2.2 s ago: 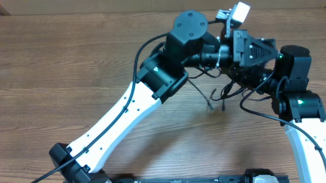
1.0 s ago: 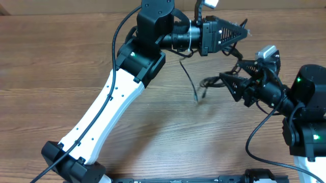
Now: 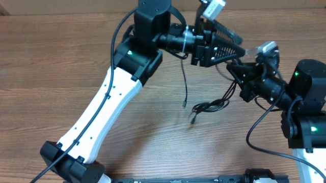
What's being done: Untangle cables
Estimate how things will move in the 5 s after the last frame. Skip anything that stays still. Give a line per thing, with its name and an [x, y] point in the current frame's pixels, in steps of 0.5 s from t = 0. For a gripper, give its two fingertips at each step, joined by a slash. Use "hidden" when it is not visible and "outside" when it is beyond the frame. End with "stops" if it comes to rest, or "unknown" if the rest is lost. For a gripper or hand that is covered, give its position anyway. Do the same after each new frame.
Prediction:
tangled black cables: [219, 89] [222, 92] [218, 97] [214, 99] [212, 98] [210, 96] [212, 97] [207, 92] [202, 85] [203, 84] [208, 88]
robot's left gripper: [241, 42]/[243, 52] [227, 49]/[230, 70] [222, 56]/[225, 75] [227, 71]/[227, 71] [224, 65]/[224, 66] [218, 68]/[218, 68] [223, 70]/[223, 70] [215, 56]/[215, 56] [197, 47]/[197, 47] [207, 51]/[207, 51] [221, 61]/[221, 61]
robot's right gripper: [230, 66]/[230, 65] [230, 74]/[230, 74] [221, 79]/[221, 79] [220, 80]/[220, 80] [216, 82]/[231, 75] [218, 81]/[236, 65] [227, 76]/[228, 75] [227, 80]/[227, 80] [236, 69]/[240, 66] [222, 78]/[245, 58] [219, 75]/[224, 67]

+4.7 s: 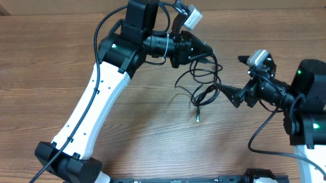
tangled black cables: [204, 84] [209, 90] [213, 93] [216, 88] [214, 85] [211, 84] [211, 83] [210, 82] [209, 81] [203, 66] [214, 66]
robot's left gripper: [212, 52]/[212, 52] [221, 60]/[221, 60] [189, 42]/[189, 42] [191, 50]/[191, 50] [198, 52]/[201, 61] [209, 57]/[211, 63] [195, 40]/[204, 60] [211, 57]/[211, 57] [207, 44]/[207, 44] [206, 38]/[206, 38] [225, 43]/[225, 43]
robot's right gripper: [217, 83]/[236, 59] [221, 72]/[221, 72] [221, 76]/[221, 76] [224, 67]/[224, 67] [227, 55]/[227, 55] [222, 59]/[222, 59] [229, 58]/[229, 58] [227, 63]/[227, 63] [228, 72]/[228, 72] [239, 66]/[250, 60] [233, 76]/[248, 63]

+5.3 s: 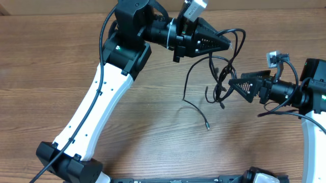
tangled black cables: [219, 74] [224, 86] [222, 88] [222, 79] [230, 68] [233, 64] [231, 79] [235, 83] [242, 83] [243, 87] [244, 87]
robot's left gripper: [228, 45]/[228, 45] [245, 60]/[245, 60] [221, 45]/[221, 46] [164, 32]/[178, 34] [186, 52]/[191, 60] [209, 69]/[206, 81] [206, 62]/[202, 75] [209, 59]/[209, 70] [225, 63]/[224, 78] [226, 62]/[226, 80] [226, 70]/[226, 81]
robot's right gripper: [230, 83]/[240, 77] [223, 85]/[228, 82] [226, 83]/[226, 83] [228, 76]/[228, 76] [239, 53]/[239, 53] [239, 47]/[239, 47] [231, 54]/[231, 54] [233, 49]/[233, 49] [234, 48]/[234, 48] [228, 57]/[228, 57] [228, 56]/[228, 56]

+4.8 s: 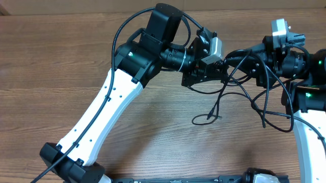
tangled black cables: [243, 87] [244, 85] [244, 85] [244, 89] [227, 75] [211, 66] [218, 71] [225, 76] stops
robot's left gripper: [228, 70]/[227, 77] [226, 74]/[226, 77] [226, 73]/[226, 77] [228, 74]/[228, 75] [208, 56]/[208, 56] [190, 49]/[190, 49] [205, 52]/[205, 52] [223, 59]/[223, 59] [230, 65]/[230, 65] [224, 52]/[226, 54] [219, 58]/[223, 61]
robot's right gripper: [227, 57]/[227, 57] [230, 55]/[230, 55] [230, 55]/[230, 55] [231, 64]/[231, 46] [244, 59]/[246, 39] [256, 43]/[254, 52] [247, 51]/[240, 58] [238, 51]/[236, 54] [237, 52]/[237, 52] [235, 55]/[235, 55] [231, 56]/[231, 56]

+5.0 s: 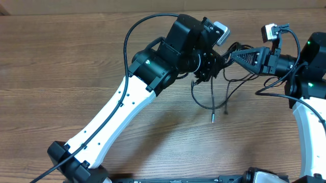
tangled black cables: [226, 77] [229, 80] [220, 67] [225, 72] [230, 76] [232, 76] [218, 57] [201, 58] [201, 60] [225, 62] [217, 50]
robot's left gripper: [219, 58]/[223, 61] [228, 67]/[229, 67] [185, 45]/[185, 45] [199, 46]/[199, 46] [232, 58]/[232, 58] [227, 58]/[227, 58] [200, 40]/[200, 40] [176, 36]/[176, 36] [194, 32]/[194, 32] [219, 41]/[219, 41] [185, 16]/[186, 16]
robot's right gripper: [231, 56]/[231, 56] [231, 56]/[231, 56] [231, 56]/[231, 56] [233, 51]/[229, 57] [232, 50]/[232, 52] [229, 51]/[229, 51] [232, 53]/[232, 53] [249, 51]/[246, 56] [242, 47]/[240, 60] [227, 47]/[235, 61] [252, 81]/[271, 100]

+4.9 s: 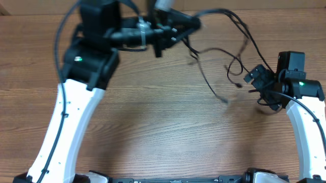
tangled black cables: [229, 51] [168, 48] [145, 94] [145, 94] [145, 94] [145, 94] [145, 94] [145, 96] [167, 87] [190, 82] [204, 81]
robot's left gripper: [199, 24]/[199, 24] [150, 16]/[153, 17] [134, 23]/[157, 26] [121, 37]/[150, 38] [97, 53]/[127, 51] [74, 61]/[101, 53] [80, 67]/[105, 59] stops
robot's right gripper: [248, 77]/[266, 96] [245, 85]/[267, 99] [235, 100]/[259, 111] [213, 92]/[224, 98] [192, 86]/[207, 90] [147, 87]/[164, 87] [121, 97]/[135, 94] [115, 98]/[115, 98] [167, 51]/[167, 51] outside outside

